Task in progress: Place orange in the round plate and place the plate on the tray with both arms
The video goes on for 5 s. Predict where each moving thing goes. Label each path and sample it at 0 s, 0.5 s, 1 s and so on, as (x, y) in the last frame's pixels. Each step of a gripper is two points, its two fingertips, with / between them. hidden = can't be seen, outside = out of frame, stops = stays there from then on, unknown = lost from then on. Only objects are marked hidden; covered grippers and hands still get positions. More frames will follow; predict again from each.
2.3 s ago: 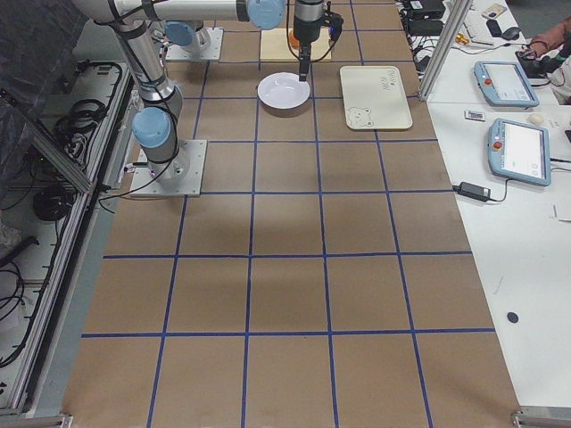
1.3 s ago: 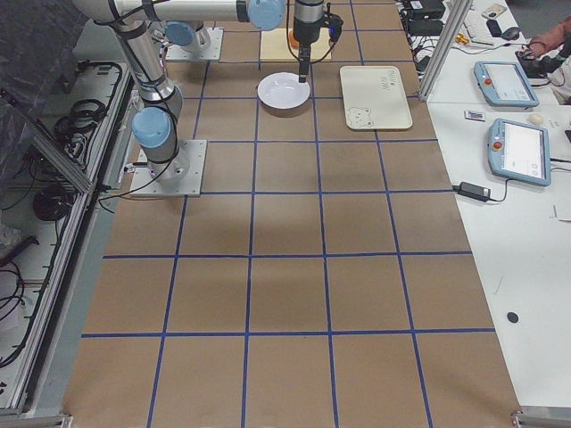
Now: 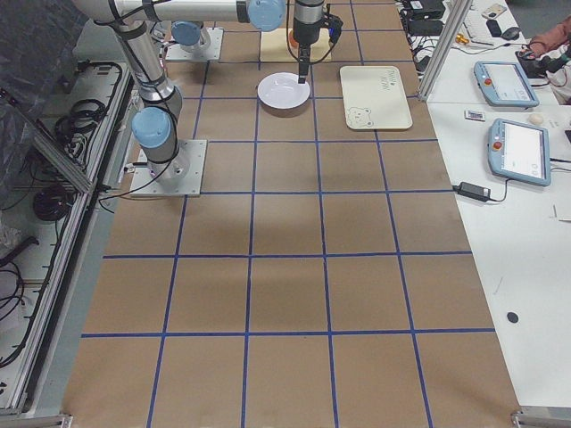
orange: (296, 39) (296, 39) (296, 39) (296, 39) (294, 45) (287, 68) (279, 90) (279, 91) (279, 91) hidden hidden
robot's left gripper: (307, 11)/(310, 22) (298, 25)/(299, 37) (294, 33)/(296, 44) (297, 34)/(298, 43) (289, 50)/(291, 59) (277, 80)/(281, 88) (280, 85)/(284, 94) (292, 41)/(298, 51) outside/(303, 1) outside outside
robot's right gripper: (302, 66)/(302, 83) (302, 66)/(302, 83) (302, 66)/(301, 83) (302, 66)/(302, 83) (302, 67)/(302, 84) (302, 66)/(302, 83) (302, 68)/(302, 85) (303, 71)/(303, 88) (303, 77)/(304, 96) (304, 85)/(303, 106) (302, 91)/(301, 113)

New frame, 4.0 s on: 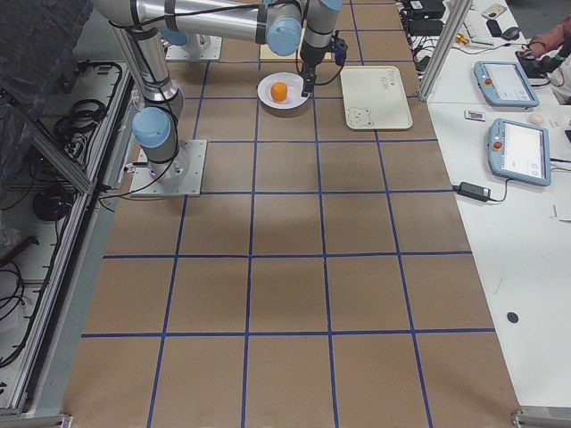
white round plate: (284, 90) (284, 90) (284, 90) (284, 90) (284, 90) (284, 90) (283, 86) (290, 82) (301, 78) (316, 71) (347, 69)
robot's right gripper: (303, 77)/(304, 96) (303, 86)/(303, 107) (303, 92)/(301, 113) (301, 93)/(300, 114) (297, 95)/(296, 115) (294, 95)/(294, 112) (292, 99)/(292, 106) (295, 99)/(295, 101) (312, 91)/(313, 93) (332, 82)/(333, 84) (363, 83)/(363, 85)

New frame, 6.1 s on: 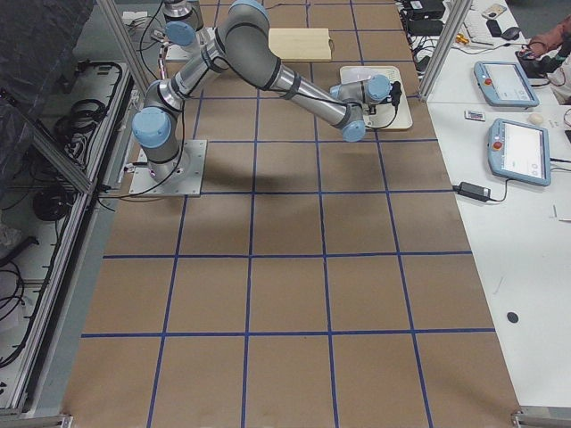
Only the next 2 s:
robot's right gripper: (370, 99)/(370, 101) (372, 95)/(372, 107) (375, 83)/(374, 105) (348, 72)/(346, 92) (314, 68)/(311, 86)

